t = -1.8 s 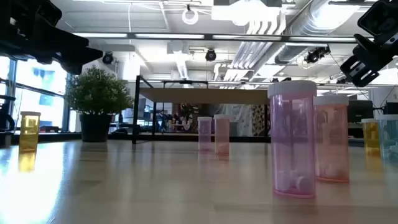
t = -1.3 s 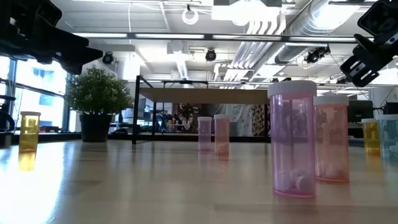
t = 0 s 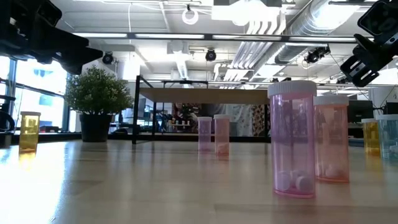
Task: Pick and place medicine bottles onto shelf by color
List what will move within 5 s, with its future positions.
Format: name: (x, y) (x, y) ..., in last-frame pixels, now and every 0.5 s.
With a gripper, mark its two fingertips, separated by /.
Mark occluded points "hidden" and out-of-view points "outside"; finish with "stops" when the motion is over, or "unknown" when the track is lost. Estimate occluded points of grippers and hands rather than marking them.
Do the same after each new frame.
robot's left gripper: (103, 54)/(91, 46) (103, 54)/(91, 46) (103, 53)/(92, 44) (106, 37)/(97, 22) (112, 15)/outside (102, 6)/outside (71, 51)/(57, 39) (20, 83)/(10, 76) outside (9, 125)/(19, 130) (25, 131)/(40, 135)
robot's right gripper: (389, 10)/(359, 38) (389, 10)/(359, 38) (389, 10)/(359, 38) (389, 10)/(359, 38) (372, 17)/(348, 43) (364, 24)/(342, 48) (360, 28)/(339, 51) (359, 28)/(339, 51) (357, 29)/(337, 52) (354, 30)/(335, 52) (352, 30)/(334, 52)

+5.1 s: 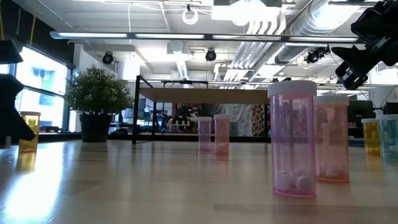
yellow pill bottle: (29, 132) (29, 132) (29, 132) (29, 131) (30, 129) (39, 113) (67, 93) (115, 70) (156, 50) (170, 42) (166, 45)
robot's left gripper: (28, 131)/(43, 136) (34, 127)/(51, 132) (35, 126)/(50, 131) (41, 127)/(49, 129) (42, 126)/(49, 128) (50, 113)/(57, 113) (77, 93)/(82, 91) (122, 75)/(127, 73) (163, 47)/(168, 45) (171, 40)/(175, 39) (166, 46)/(169, 45)
robot's right gripper: (352, 30)/(334, 52) (351, 30)/(333, 52) (351, 30)/(333, 52) (351, 30)/(333, 52) (351, 30)/(333, 52) (351, 30)/(333, 52) (349, 31)/(332, 52) (347, 31)/(330, 52) (340, 33)/(326, 54) (334, 35)/(322, 55) (320, 42)/(313, 59)

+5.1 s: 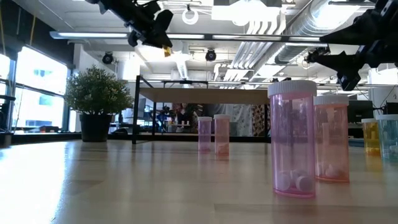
yellow pill bottle: (165, 46) (174, 50) (171, 71) (169, 83) (168, 84) (168, 85) stops
robot's left gripper: (164, 45)/(168, 43) (172, 49)/(175, 48) (171, 76)/(175, 75) (167, 79)/(171, 79) (164, 81)/(168, 81) (166, 86)/(170, 86) (166, 86)/(171, 86) (164, 87)/(172, 87) (165, 77)/(175, 77) (162, 53)/(172, 52) (167, 34)/(173, 29)
robot's right gripper: (319, 42)/(312, 60) (316, 45)/(311, 61) (316, 45)/(311, 61) (316, 45)/(311, 61) (316, 45)/(311, 61) (316, 45)/(311, 61) (316, 45)/(311, 61) (316, 45)/(311, 61) (316, 45)/(311, 61) (317, 43)/(311, 60) (325, 22)/(315, 42)

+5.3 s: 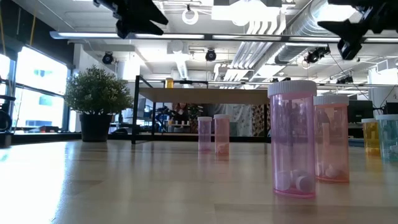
salmon pink pill bottle: (222, 135) (222, 135) (222, 135) (222, 135) (222, 135) (222, 135) (222, 135) (222, 135) (222, 135) (210, 104) (200, 78)
robot's left gripper: (162, 32)/(167, 25) (154, 31)/(154, 18) (143, 8)/outside outside outside stops
robot's right gripper: (327, 3)/(317, 23) (311, 50)/(306, 61) (292, 57)/(287, 72) (272, 63)/(268, 79) (242, 94)/(243, 105) (230, 117)/(235, 123) (215, 121)/(223, 126) (213, 123)/(219, 127) (214, 124)/(218, 126) (206, 99)/(209, 105) (181, 41)/(184, 48)

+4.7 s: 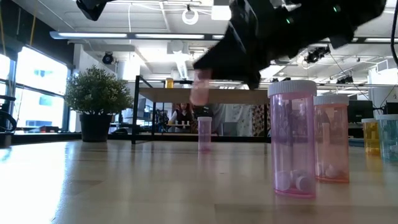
salmon pink pill bottle: (201, 84) (199, 74) (196, 63) (196, 56) (200, 53) (204, 50) (200, 69) (198, 83) (197, 87) stops
robot's right gripper: (194, 65)/(197, 73) (175, 34)/(178, 40) (180, 44)/(183, 47) (195, 55)/(198, 57) (204, 58)/(207, 61) (202, 45)/(205, 48) (195, 67)/(198, 69) (194, 80)/(196, 82) (191, 83)/(194, 85) (193, 85)/(195, 87) (193, 87)/(197, 89)

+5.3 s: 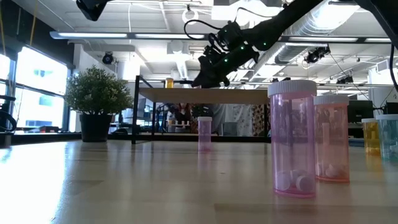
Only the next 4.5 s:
robot's left gripper: outside outside outside (122, 2)/outside (88, 5)/outside outside outside outside outside outside
robot's right gripper: (192, 86)/(197, 89) (190, 75)/(196, 78) (196, 60)/(201, 65) (212, 43)/(217, 51) (221, 22)/(222, 36) (235, 16)/(239, 34) (245, 1)/(250, 22) stops

